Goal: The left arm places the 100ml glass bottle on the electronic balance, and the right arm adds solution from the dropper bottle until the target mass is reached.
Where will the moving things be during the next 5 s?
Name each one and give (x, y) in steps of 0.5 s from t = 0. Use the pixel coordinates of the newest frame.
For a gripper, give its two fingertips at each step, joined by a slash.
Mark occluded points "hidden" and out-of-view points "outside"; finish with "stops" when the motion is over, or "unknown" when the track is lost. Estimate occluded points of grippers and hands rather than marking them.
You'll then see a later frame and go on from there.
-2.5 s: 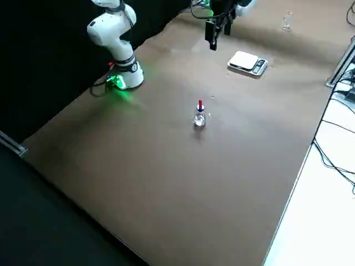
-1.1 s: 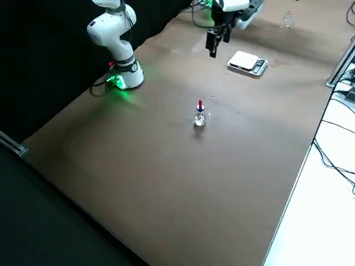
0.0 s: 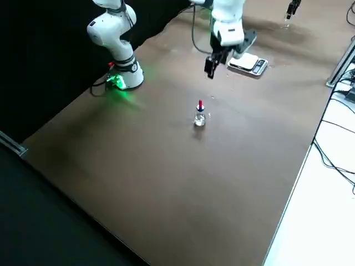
clear glass bottle: (287, 21) (287, 21) (287, 21) (281, 24) (270, 29) (260, 35) (249, 44) (245, 48) (245, 49) stops
robot's left gripper: (288, 18)/(292, 14) (286, 18)/(290, 15) (286, 18)/(289, 15) (289, 14)/(291, 11) (276, 17)/(278, 14) (258, 32)/(260, 29) (248, 39)/(251, 36) (246, 43)/(249, 40) (248, 45)/(251, 41) (251, 42)/(255, 37) (255, 39)/(258, 34)
robot's right gripper: (212, 74)/(222, 61) (203, 93)/(212, 83) (196, 102)/(204, 93) (197, 103)/(204, 95) (198, 108)/(204, 100) (197, 106)/(201, 101) (197, 105)/(200, 101) stops

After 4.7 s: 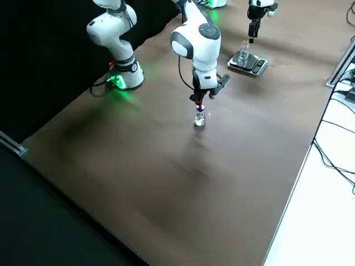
dropper with red bulb: (200, 111) (201, 107) (202, 103) (203, 99) (205, 93) (209, 86) (218, 72) (227, 57) (238, 39) (248, 23) (249, 23)
robot's left gripper: (252, 41)/(255, 36) (263, 33)/(266, 27) (279, 13)/(282, 9) outside outside outside outside outside outside outside outside
robot's right gripper: (199, 103)/(200, 102) (199, 103)/(200, 102) (201, 98)/(203, 96) (201, 90)/(203, 89) (203, 85)/(204, 83) (206, 80)/(208, 79) (215, 68)/(216, 66) (224, 53)/(225, 51) (236, 30)/(237, 28) (244, 15)/(246, 14) (245, 15)/(247, 13)

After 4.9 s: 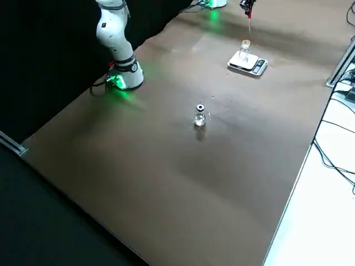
dropper with red bulb: (250, 22) (248, 25) (247, 28) (246, 32) (246, 32) (246, 32) (248, 30) (251, 27) (250, 27) (237, 44) (220, 66)
robot's right gripper: (246, 15)/(247, 13) (245, 17)/(246, 16) (244, 22)/(245, 21) (244, 25)/(245, 24) (244, 26)/(245, 25) (244, 26)/(245, 25) (246, 26)/(246, 25) (248, 21)/(248, 20) (247, 17)/(248, 17) (238, 34)/(239, 33) (218, 58)/(218, 57)

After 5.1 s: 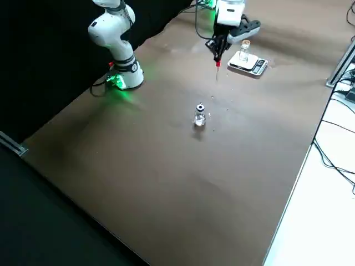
dropper with red bulb: (217, 69) (212, 78) (206, 87) (202, 95) (201, 97) (201, 98) (201, 98) stops
robot's right gripper: (217, 60)/(217, 59) (209, 75)/(210, 75) (202, 85)/(202, 85) (201, 86)/(201, 86) (200, 88)/(200, 88) (201, 89)/(201, 89) (200, 90)/(200, 89) (198, 90)/(199, 89) (199, 90)/(200, 90) stops

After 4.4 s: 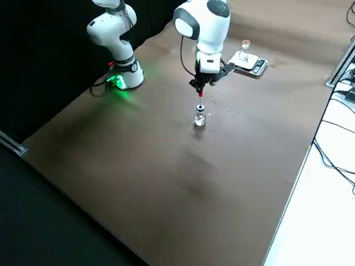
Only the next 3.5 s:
dropper with red bulb: (200, 99) (200, 101) (201, 102) (201, 103) (201, 106) (200, 109) stops
robot's right gripper: (200, 91)/(200, 90) (200, 92)/(200, 91) (199, 94)/(200, 93) (200, 95)/(200, 95) (197, 98)/(207, 90) (213, 81)/(223, 72) (217, 34)/(227, 24) (212, 25)/(224, 13)

